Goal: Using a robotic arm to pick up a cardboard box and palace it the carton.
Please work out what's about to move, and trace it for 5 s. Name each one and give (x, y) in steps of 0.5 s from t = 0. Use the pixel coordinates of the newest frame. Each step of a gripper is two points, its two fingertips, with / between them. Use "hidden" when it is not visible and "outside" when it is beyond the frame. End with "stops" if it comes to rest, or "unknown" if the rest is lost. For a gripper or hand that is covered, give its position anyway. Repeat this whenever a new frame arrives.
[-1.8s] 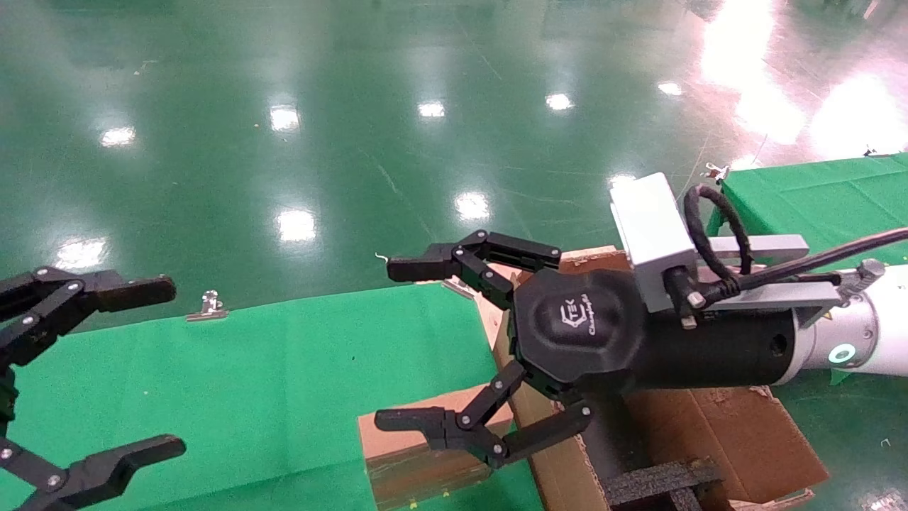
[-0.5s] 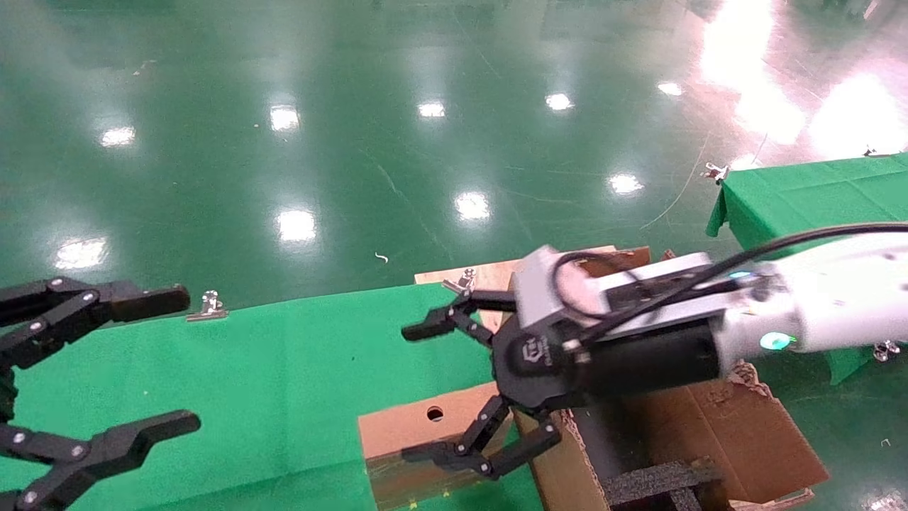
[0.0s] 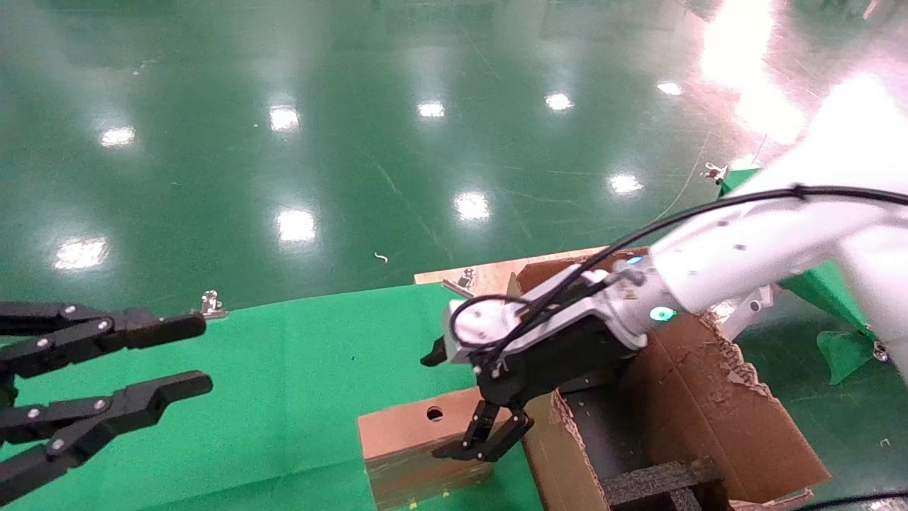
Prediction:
small cardboard box: (434, 451) (434, 451) (434, 451) (434, 451) (437, 457) (452, 292) (548, 233) (666, 294) (705, 333) (705, 335) (711, 342)
robot's left gripper: (99, 406)/(94, 345) (103, 382)/(102, 365) (103, 382)/(102, 364) (99, 405)/(94, 346) (81, 443)/(75, 323) (68, 461)/(62, 315) stops
robot's right gripper: (438, 451)/(426, 379) (465, 460)/(441, 397) (469, 462)/(444, 401) (461, 456)/(443, 409) (450, 428)/(441, 405) (456, 271)/(452, 254) (564, 215)/(562, 198) (697, 286)/(698, 270) (720, 317)/(722, 302) (711, 315)/(720, 306) (715, 323)/(728, 317)

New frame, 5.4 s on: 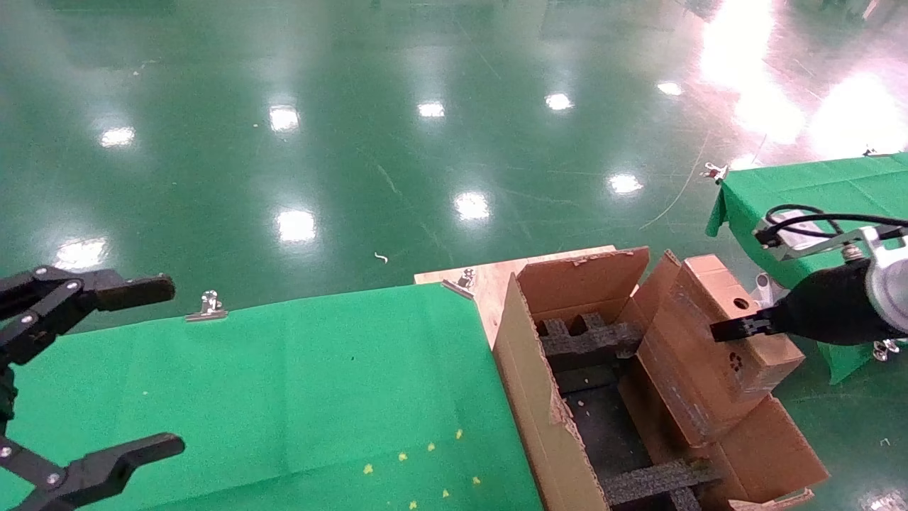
small cardboard box: (717, 349) (702, 362) (690, 378) (679, 389) (673, 399) (670, 403) (668, 403) (651, 417) stops
robot's right gripper: (717, 329)/(730, 325) (706, 340)/(719, 336) (694, 357)/(706, 354) (682, 375)/(692, 372) (672, 391)/(682, 387) (671, 398)/(680, 395) (667, 390)/(684, 384) (651, 339)/(685, 327) (568, 266)/(610, 250) (509, 251)/(550, 240) (475, 277)/(512, 254)

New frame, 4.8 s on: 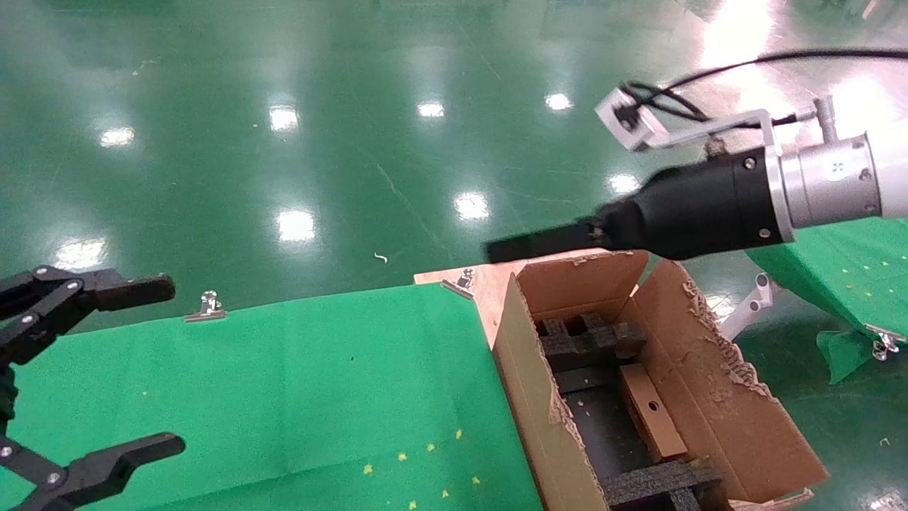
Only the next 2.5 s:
robot's right gripper: (496, 263)/(535, 247) (443, 302)/(475, 267) (401, 343)/(423, 283) (379, 383)/(390, 291) (381, 412)/(386, 291) (381, 414)/(385, 291)

